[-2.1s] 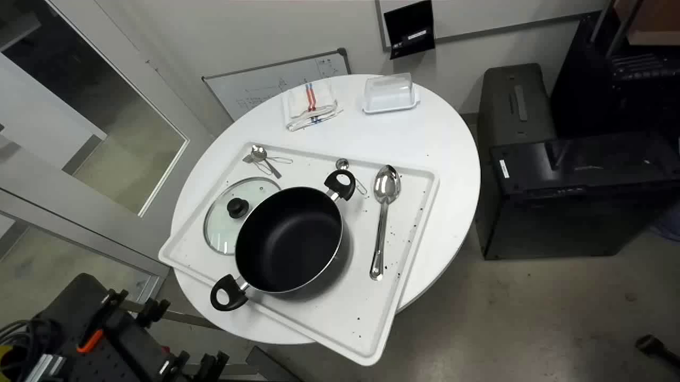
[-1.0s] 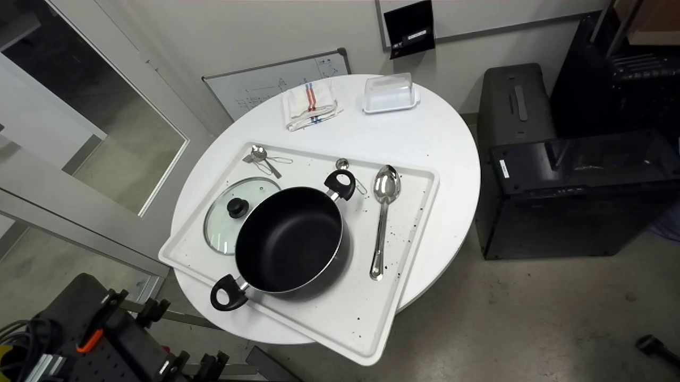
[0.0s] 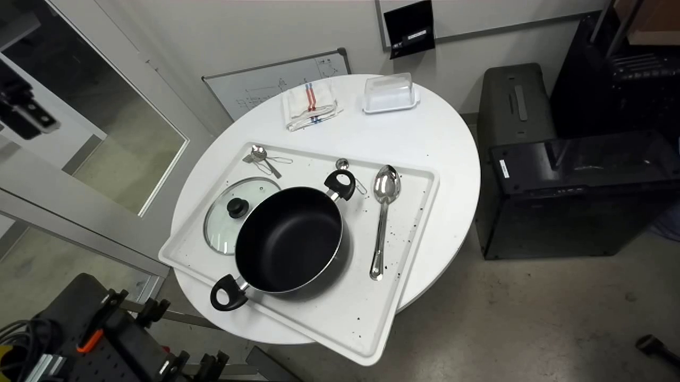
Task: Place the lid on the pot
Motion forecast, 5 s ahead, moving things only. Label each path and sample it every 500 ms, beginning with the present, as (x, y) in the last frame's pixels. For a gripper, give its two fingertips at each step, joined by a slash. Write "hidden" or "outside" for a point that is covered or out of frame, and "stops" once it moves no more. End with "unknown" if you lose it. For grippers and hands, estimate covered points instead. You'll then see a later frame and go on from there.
gripper: (56, 128)/(39, 135) (142, 154)/(111, 162) (183, 179)/(149, 187) (207, 193)/(173, 203) (226, 198)/(195, 211) (239, 204)/(209, 216) (244, 204)/(215, 216) (250, 203)/(222, 215) (250, 203)/(225, 214) (246, 206)/(232, 212) (245, 204)/(231, 210)

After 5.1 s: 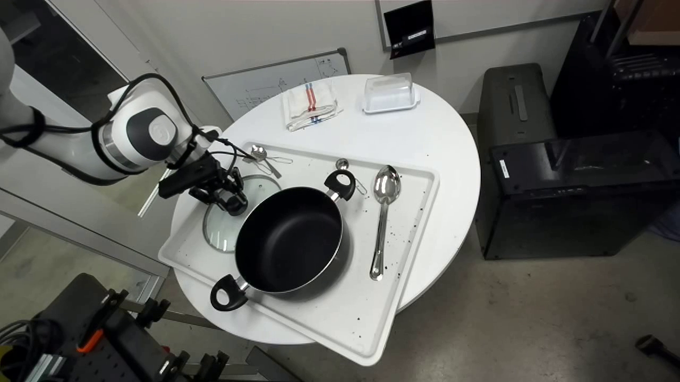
glass lid with black knob: (243, 213) (232, 202) (212, 192) (213, 187) (231, 191) (246, 203) (260, 215) (274, 228) (280, 234) (284, 236) (287, 236)
gripper: (245, 203)/(230, 210) (234, 192)/(219, 199) (214, 180)/(198, 188) (212, 171)/(195, 180) (230, 176)/(211, 185) (256, 184)/(234, 192) (273, 202)/(250, 208) (278, 215)/(256, 220) (284, 223)/(263, 228) (290, 223)/(269, 229) (292, 223)/(271, 229)

